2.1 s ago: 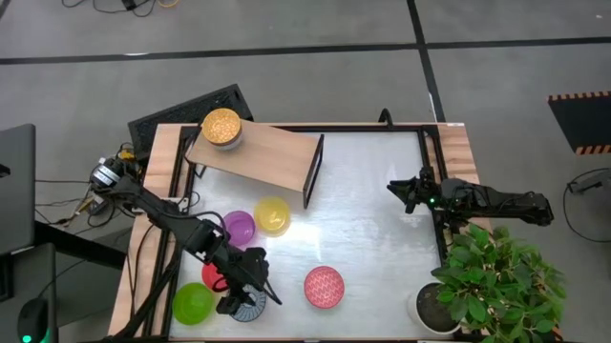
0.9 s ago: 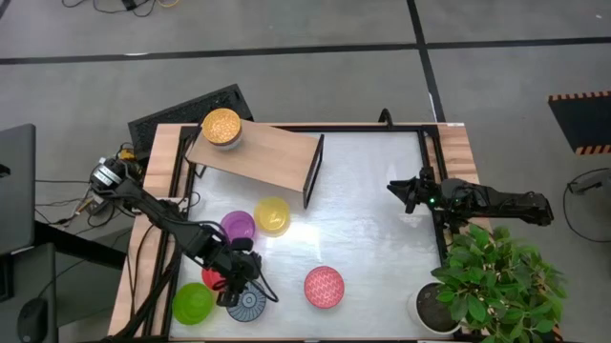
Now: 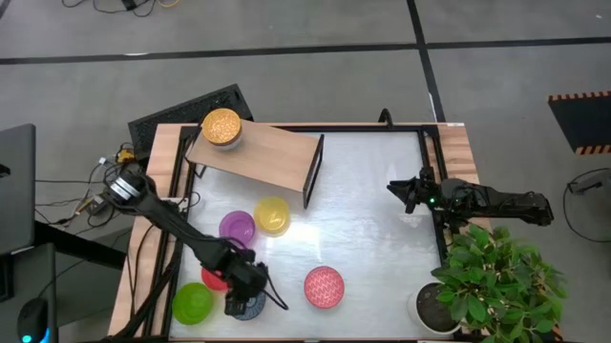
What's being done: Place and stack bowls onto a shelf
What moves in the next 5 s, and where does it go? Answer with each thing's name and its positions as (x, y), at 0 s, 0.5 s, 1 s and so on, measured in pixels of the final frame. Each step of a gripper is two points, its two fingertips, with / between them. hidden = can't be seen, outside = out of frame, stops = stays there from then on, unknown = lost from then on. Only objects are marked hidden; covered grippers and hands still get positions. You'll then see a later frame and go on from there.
blue patterned bowl: (246, 301) (247, 299) (247, 297) (247, 296) (249, 296) (250, 295) (250, 298) (251, 297) (259, 294) (263, 244) (265, 181)
robot's left gripper: (250, 287)/(248, 299) (249, 297)/(248, 307) (254, 269)/(252, 279) (254, 272)/(253, 282) (254, 275)/(254, 277) (255, 273)/(255, 275) (256, 277)/(255, 285) (254, 279)/(254, 279) (260, 278)/(260, 278) (266, 247)/(266, 247) (262, 176)/(262, 176)

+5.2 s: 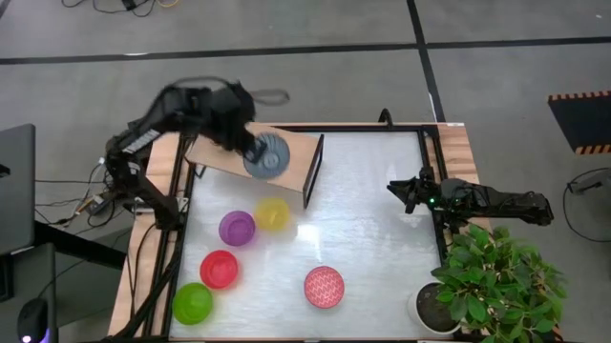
blue patterned bowl: (266, 156) (233, 106) (223, 105) (220, 112) (218, 118) stops
robot's left gripper: (254, 146)/(254, 146) (217, 96)/(217, 96) (207, 104)/(207, 104) (203, 109)/(203, 109) (203, 117)/(203, 117) (203, 120)/(203, 120) (203, 120)/(206, 120) (200, 112)/(210, 113) (197, 105)/(207, 106) (237, 133)/(244, 137) (297, 183)/(303, 192)

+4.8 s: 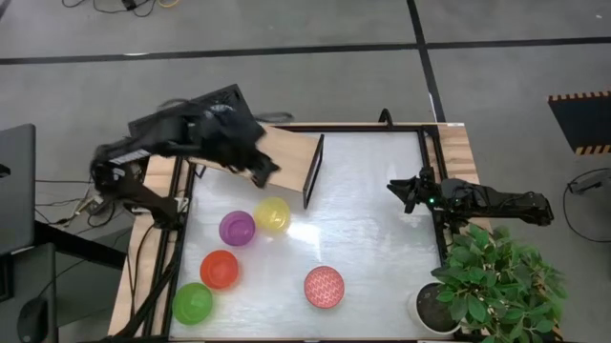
robot's left gripper: (273, 160)/(280, 167) (310, 210)/(316, 219) (319, 239)/(323, 250) (322, 253)/(325, 265) (320, 269)/(322, 281) (325, 256)/(329, 267) (319, 263)/(322, 274) (320, 271)/(320, 272) (318, 261)/(322, 274) (316, 259)/(319, 269) (317, 262)/(317, 262)

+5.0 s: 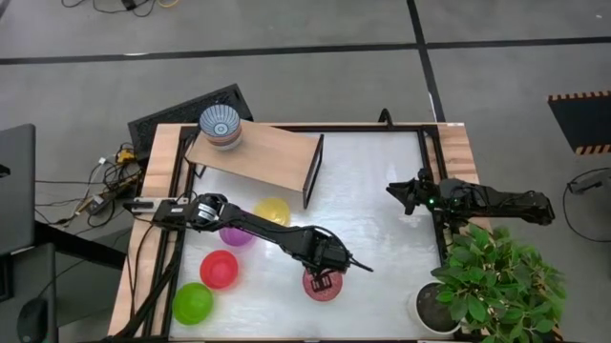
red patterned bowl: (323, 281) (320, 263) (305, 195) (270, 140) (236, 85) (226, 102) (221, 111) (217, 116) stops
robot's left gripper: (317, 262)/(317, 262) (314, 244)/(314, 244) (294, 181)/(294, 181) (246, 105)/(246, 105) (218, 84)/(218, 84) (212, 103)/(212, 103) (193, 115)/(193, 115) (200, 116)/(200, 116) (199, 115)/(203, 115) (196, 103)/(203, 103) (201, 110)/(201, 110)

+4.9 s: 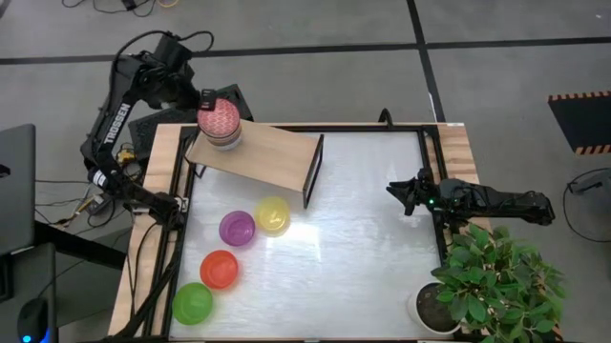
purple plastic bowl: (237, 229) (237, 229) (237, 229) (237, 229) (237, 229) (237, 229) (237, 229) (237, 229) (237, 231) (247, 229) (265, 207)
robot's left gripper: (200, 108)/(200, 108) (200, 110)/(200, 110) (199, 111)/(199, 111) (205, 119)/(209, 120) (230, 151)/(234, 155) (240, 201)/(245, 205) (224, 214)/(234, 223) (220, 219)/(230, 228) (225, 225)/(226, 226) (236, 223)/(236, 223) (255, 208)/(255, 208)

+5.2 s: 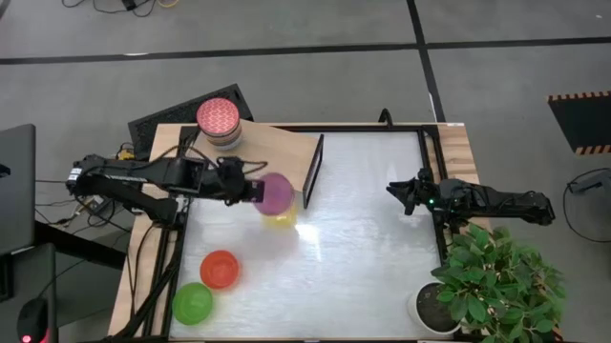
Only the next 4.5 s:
purple plastic bowl: (272, 194) (277, 161) (295, 161) (304, 172) (302, 179) (288, 157) (280, 155) (273, 157) (265, 159) (269, 156)
robot's left gripper: (260, 191)/(260, 191) (261, 164)/(261, 164) (285, 164)/(285, 164) (291, 162)/(291, 162) (298, 168)/(298, 168) (287, 136)/(287, 136) (282, 131)/(282, 131) (277, 135)/(277, 135) stops

